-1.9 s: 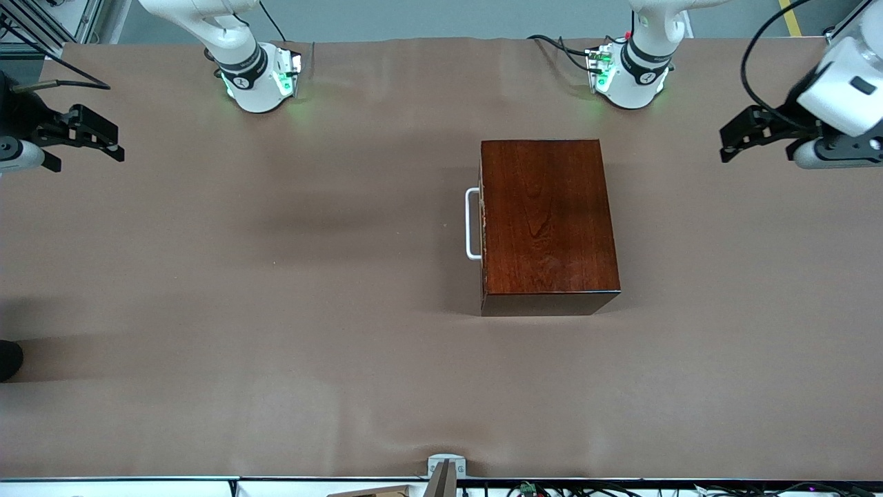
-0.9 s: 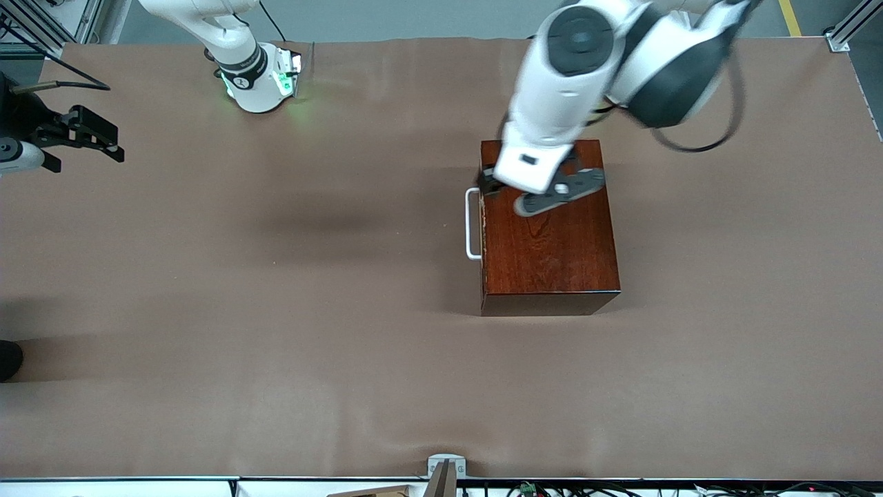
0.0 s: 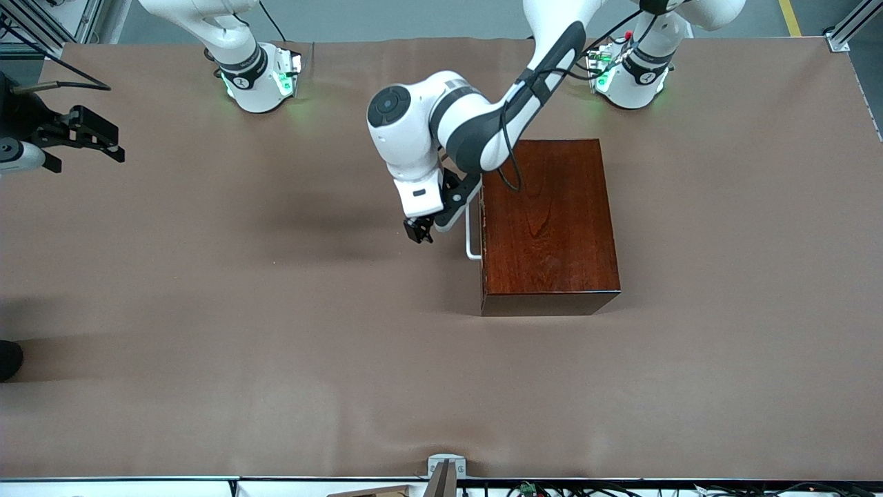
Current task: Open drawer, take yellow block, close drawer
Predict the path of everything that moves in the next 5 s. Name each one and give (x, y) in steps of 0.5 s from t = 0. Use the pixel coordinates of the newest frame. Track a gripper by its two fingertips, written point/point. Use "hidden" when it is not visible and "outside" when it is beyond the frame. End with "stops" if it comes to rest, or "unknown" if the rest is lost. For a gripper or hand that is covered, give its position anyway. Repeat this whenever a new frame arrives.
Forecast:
wooden drawer with white handle: (538, 225) (538, 225) (538, 225) (538, 225) (537, 225) (529, 225) (513, 225) (504, 225) (497, 225) stops
yellow block: hidden hidden hidden hidden hidden hidden (483, 206) (475, 206) (468, 206) stops
robot's left gripper: (430, 240)/(453, 209) (445, 253)/(466, 220) (440, 249)/(470, 223) (432, 232)/(469, 221) (433, 227)/(470, 224) (420, 230)/(457, 226) (400, 231)/(438, 225) (395, 231)/(433, 225) (385, 233)/(423, 225) stops

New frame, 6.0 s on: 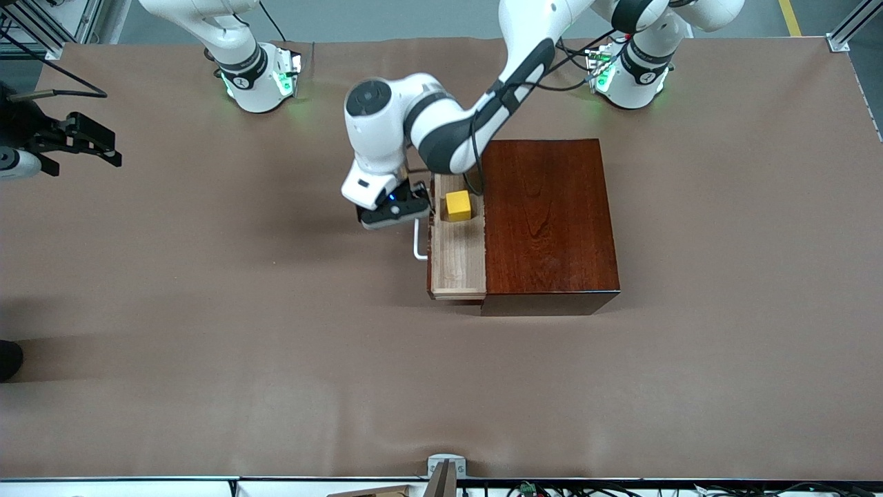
robot's left gripper: (377, 226)/(415, 217) (373, 212)/(413, 203) (476, 206)/(528, 190) (628, 232)/(686, 218) (743, 227)/(805, 217) (758, 204)/(818, 198) (763, 195)/(825, 195) (756, 194)/(816, 194) (756, 184)/(815, 183) (759, 185)/(819, 183) (767, 183)/(828, 181)
robot's right gripper: (60, 170)/(118, 161) (60, 171)/(118, 162) (66, 187)/(123, 179) (122, 170)/(172, 179) (194, 176)/(241, 188) (263, 178)/(301, 202) (332, 184)/(357, 220) (408, 191)/(422, 231) (440, 190)/(451, 227) (444, 185)/(452, 222) (448, 193)/(454, 219)

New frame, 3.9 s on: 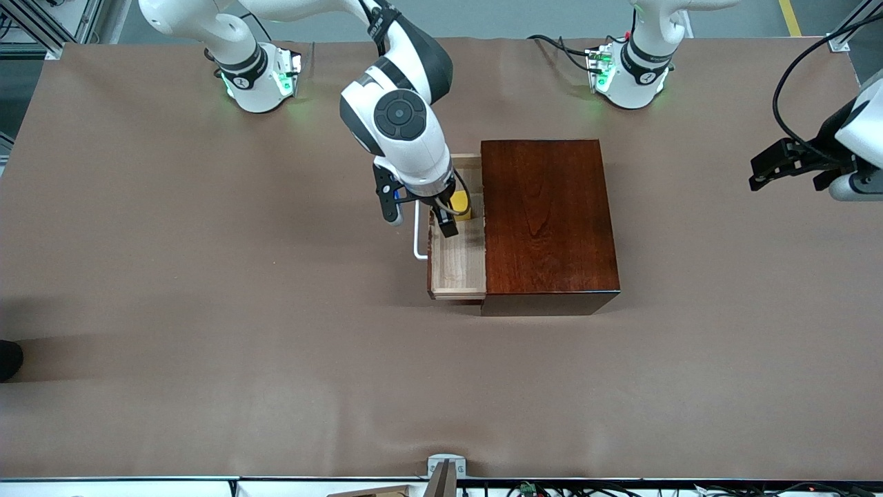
yellow block: (458, 206) (458, 206) (458, 206) (420, 203) (383, 201) (323, 211) (229, 243) (187, 254) (192, 254) (198, 254) (202, 253)
robot's left gripper: (754, 186)/(813, 186) (760, 185)/(819, 183) (765, 183)/(825, 182) (770, 182)/(831, 180) (769, 181)/(830, 179) (764, 180)/(825, 179) (726, 178)/(787, 182) (614, 184)/(670, 180) (509, 190)/(559, 178) (417, 204)/(460, 186) (373, 218)/(409, 197)
robot's right gripper: (441, 191)/(451, 228) (443, 185)/(451, 222) (447, 189)/(454, 220) (455, 200)/(459, 222) (411, 195)/(420, 219) (306, 205)/(322, 226) (202, 242)/(226, 254) (160, 263)/(183, 265) (170, 262)/(190, 261) (180, 259)/(200, 259) (186, 255)/(213, 258)

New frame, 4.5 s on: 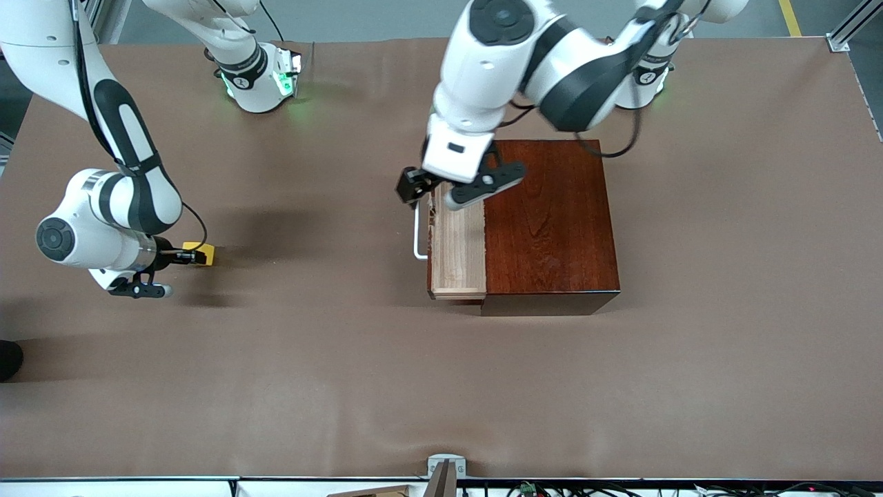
wooden drawer with white handle: (487, 225) (487, 225) (487, 225) (487, 225) (492, 225) (508, 225) (531, 225) stops
robot's left gripper: (411, 205)/(453, 187) (369, 218)/(404, 196) (360, 228)/(389, 205) (363, 232)/(387, 208) (383, 243)/(405, 216) (410, 249)/(430, 219) (435, 254)/(452, 221) (444, 258)/(460, 224) (436, 256)/(456, 223) (506, 253)/(542, 219) (610, 263)/(659, 240)
robot's right gripper: (181, 258)/(201, 259) (185, 255)/(214, 258) (162, 245)/(199, 249) (128, 224)/(173, 224) (67, 187)/(121, 185) (52, 169)/(108, 167) stops

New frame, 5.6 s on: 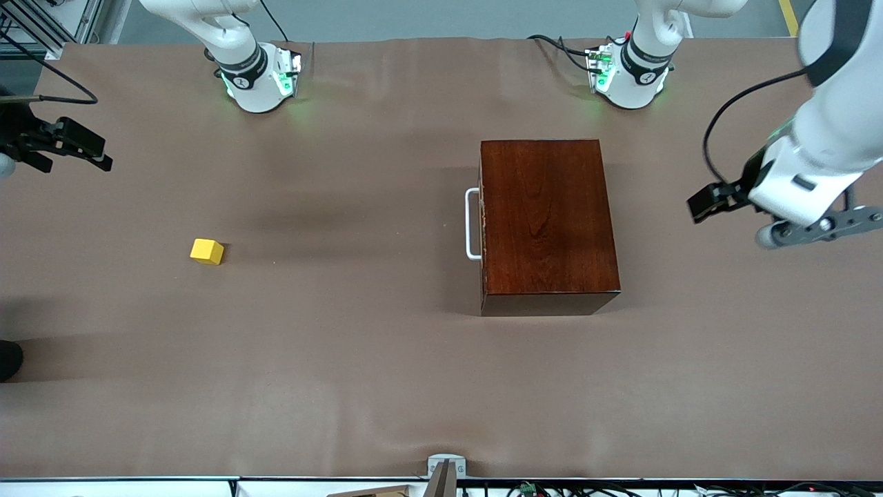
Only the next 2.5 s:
robot's left gripper: (696, 219)/(752, 208) (725, 203)/(781, 195) (757, 189)/(816, 185) (735, 170)/(793, 169) stops

